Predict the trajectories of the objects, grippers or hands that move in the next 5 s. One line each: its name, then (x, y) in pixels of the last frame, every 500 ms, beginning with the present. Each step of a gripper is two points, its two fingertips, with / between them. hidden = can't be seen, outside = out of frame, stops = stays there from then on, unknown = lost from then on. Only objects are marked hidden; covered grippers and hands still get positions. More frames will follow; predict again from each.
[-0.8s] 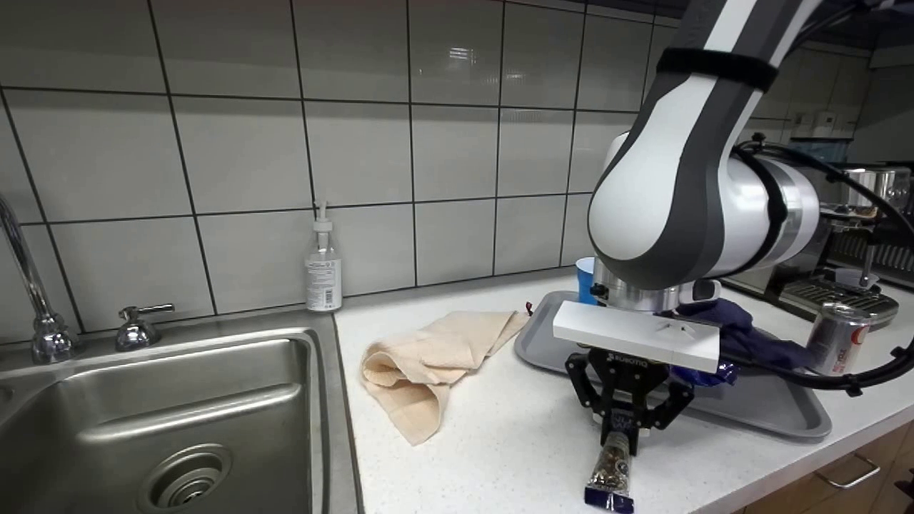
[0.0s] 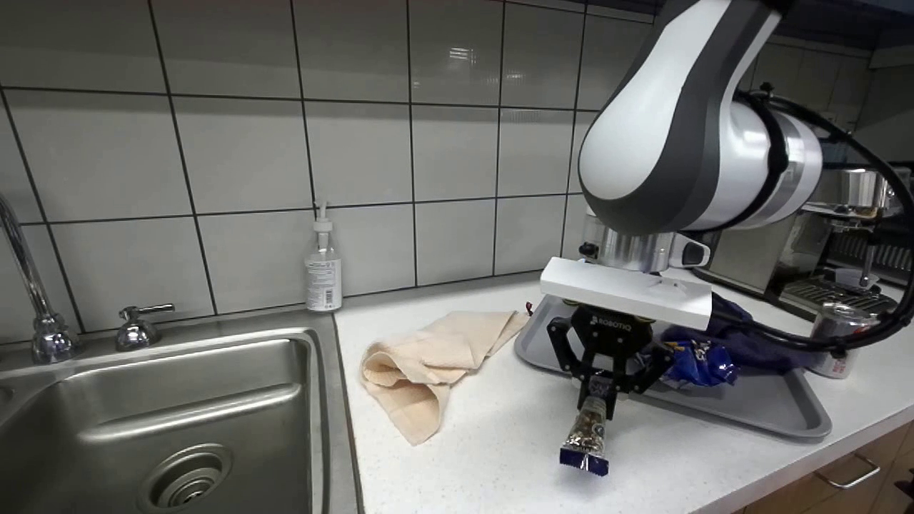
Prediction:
snack bar in dark blue wrapper: (590, 428) (590, 380) (594, 357) (598, 345) (597, 349) stops
gripper: (607, 415)/(584, 408) (608, 372)/(586, 365) (617, 343)/(598, 336) (619, 345)/(602, 337) (618, 350)/(602, 342) (614, 352)/(600, 344) (616, 351)/(593, 337) (623, 344)/(580, 319) (617, 332)/(570, 307) (643, 323)/(584, 301) (677, 317)/(608, 298)

